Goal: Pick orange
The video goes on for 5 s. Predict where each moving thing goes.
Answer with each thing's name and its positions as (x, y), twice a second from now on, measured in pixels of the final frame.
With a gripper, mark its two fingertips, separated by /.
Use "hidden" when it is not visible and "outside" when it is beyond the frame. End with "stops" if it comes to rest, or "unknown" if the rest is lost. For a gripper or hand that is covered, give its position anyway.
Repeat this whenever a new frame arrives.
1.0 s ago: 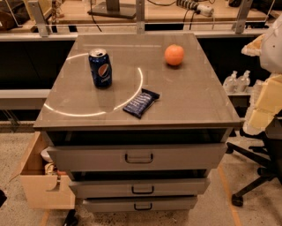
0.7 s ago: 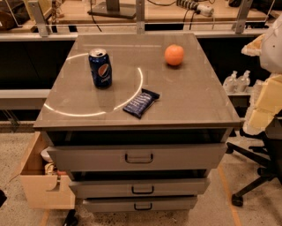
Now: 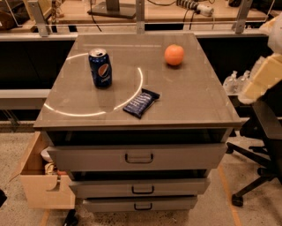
orange: (175, 55) (175, 55) (175, 55) (175, 55) (175, 55) (175, 55) (175, 55) (173, 55) (170, 55) (164, 56) (163, 56)
robot gripper: (244, 99)/(261, 29) (226, 74)/(258, 21) (213, 62)/(247, 23) (202, 58)/(235, 27) (194, 56)/(227, 28) (176, 54)/(206, 33) (166, 55)/(193, 37) (159, 57)/(184, 41) (153, 60)/(174, 45) (154, 58)/(164, 48) (154, 57)/(163, 48)

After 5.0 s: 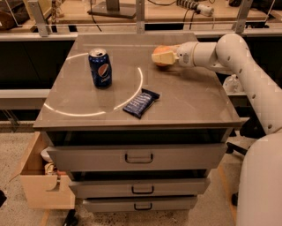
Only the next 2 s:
orange: (163, 56) (162, 56) (167, 48) (175, 37) (183, 25)
robot gripper: (154, 57)/(163, 48) (153, 57)/(162, 48) (158, 50)/(167, 40) (166, 38)/(176, 28) (174, 27)/(184, 15)

